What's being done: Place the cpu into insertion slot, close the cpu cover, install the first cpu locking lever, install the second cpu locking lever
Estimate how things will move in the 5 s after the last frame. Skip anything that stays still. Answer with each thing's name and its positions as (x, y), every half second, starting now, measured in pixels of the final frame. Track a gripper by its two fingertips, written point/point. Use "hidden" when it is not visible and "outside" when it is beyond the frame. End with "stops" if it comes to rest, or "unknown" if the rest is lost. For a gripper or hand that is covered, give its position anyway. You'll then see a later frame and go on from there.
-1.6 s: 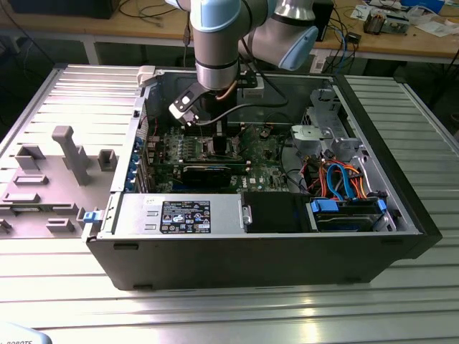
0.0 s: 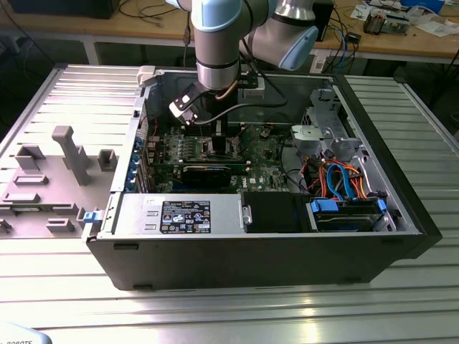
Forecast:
gripper: (220, 155)/(221, 142) (220, 156)/(221, 142) (220, 156)/(221, 141) (220, 156)/(221, 141) (221, 155)/(221, 140) (221, 152)/(221, 137) (220, 148)/(221, 138) (221, 143)/(221, 143) stops

